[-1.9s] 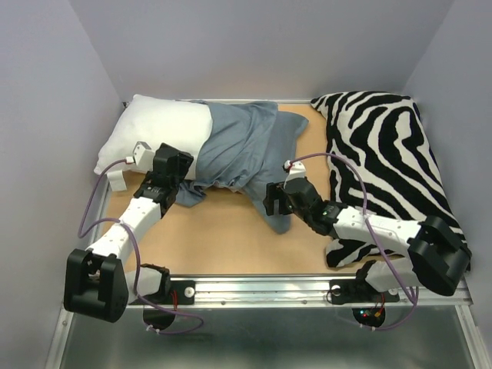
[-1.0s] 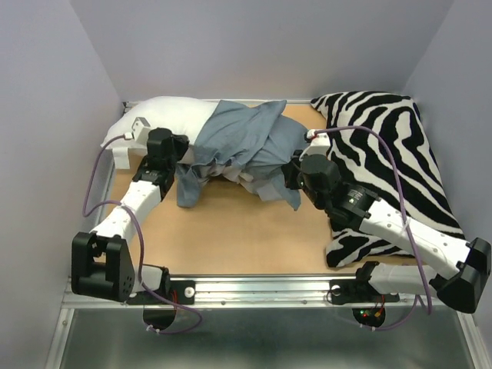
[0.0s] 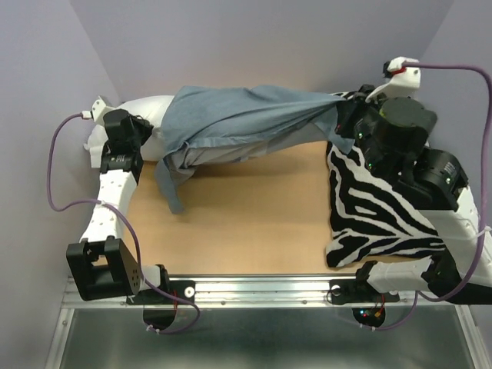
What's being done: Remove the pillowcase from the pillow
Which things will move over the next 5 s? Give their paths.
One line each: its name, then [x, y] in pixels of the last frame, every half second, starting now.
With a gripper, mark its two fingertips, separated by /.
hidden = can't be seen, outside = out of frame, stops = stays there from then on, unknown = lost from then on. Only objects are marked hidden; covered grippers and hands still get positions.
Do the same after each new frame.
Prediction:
white pillow: [178, 129] [184, 140] [190, 150] [192, 154] [196, 160] [198, 158] [166, 141] [154, 119] [188, 125] [192, 124] [191, 122]
blue-grey pillowcase: [240, 127] [244, 152] [243, 164] [241, 169] [245, 174] [246, 172] [222, 177] [220, 168] [236, 155] [238, 150] [240, 147]
robot's left gripper: [145, 122]/[145, 122] [167, 129]/[167, 129] [172, 145]/[179, 141] [168, 144]/[181, 137] [152, 168]/[166, 148] [164, 190]/[174, 170] [165, 150]/[165, 150] [180, 94]/[180, 94] [206, 103]/[206, 103] [209, 99]/[209, 99] [209, 99]/[209, 99]
robot's right gripper: [343, 101]/[343, 101] [310, 117]/[310, 117] [284, 154]/[298, 154] [258, 164]/[281, 155] [233, 217]/[254, 200] [234, 224]/[253, 209] [236, 196]/[237, 196] [263, 132]/[264, 131] [266, 130]/[284, 132] [260, 156]/[284, 152] [254, 184]/[274, 180]

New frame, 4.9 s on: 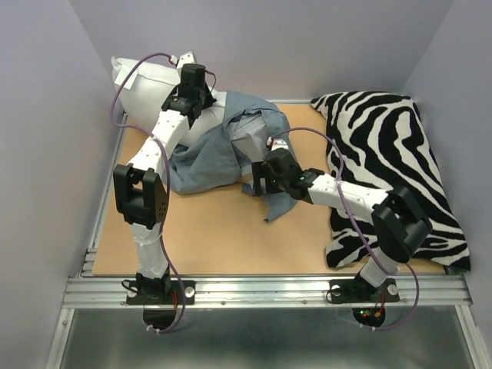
white pillow: [192, 124] [186, 117] [184, 112] [191, 113] [197, 112] [200, 112] [196, 121] [189, 128] [193, 125] [198, 120] [200, 115]
blue-grey pillowcase: [238, 150] [246, 136] [256, 127] [264, 129] [270, 128] [277, 129] [266, 142] [258, 152] [256, 151] [256, 147] [256, 142]
robot's left gripper: [209, 99]/[209, 99] [200, 97]/[200, 97] [180, 82]/[180, 82] [185, 84]/[185, 84] [190, 82]/[190, 82] [195, 80]/[195, 80] [191, 87]/[191, 87] [188, 101]/[207, 97] [181, 107]/[198, 98] [191, 105]/[207, 96] [181, 131]/[197, 120]
robot's right gripper: [254, 187]/[276, 182] [277, 158]/[277, 158] [325, 101]/[325, 101] [340, 93]/[340, 93] [352, 97]/[352, 97] [370, 101]/[370, 101] [340, 115]/[340, 115] [324, 134]/[329, 135] [310, 109]/[332, 116] [267, 165]/[289, 164] [244, 176]/[264, 176]

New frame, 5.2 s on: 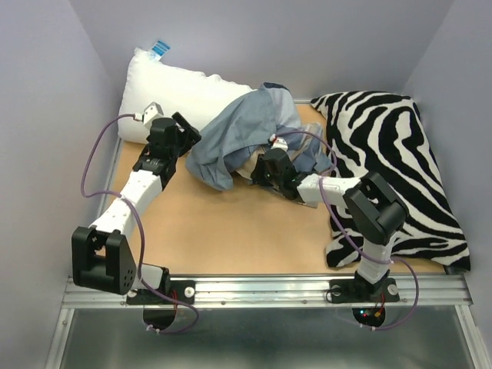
white pillow: [200, 114] [208, 120] [211, 127] [208, 125] [191, 120] [190, 127] [189, 126] [185, 135] [191, 140] [195, 140] [197, 141]
blue-grey pillowcase: [258, 139] [263, 139] [269, 150] [275, 146] [296, 148] [321, 159] [387, 155] [338, 163] [290, 171] [300, 173] [302, 176]
robot's left gripper: [180, 143]/[197, 130] [177, 149]/[190, 134] [199, 149]/[207, 132] [203, 126]/[203, 126] [158, 99]/[158, 99] [157, 104]/[157, 104] [154, 101]/[154, 101] [159, 121]/[159, 121] [175, 147]/[176, 146] [167, 150]/[186, 138] [171, 150]/[197, 144]
robot's right gripper: [252, 176]/[256, 176] [278, 149]/[278, 149] [285, 152]/[285, 152] [292, 146]/[292, 146] [354, 123]/[354, 123] [358, 109]/[358, 109] [445, 89]/[445, 89] [303, 68]/[303, 68] [314, 118]/[314, 118] [311, 170]/[333, 175] [313, 150]/[339, 155]

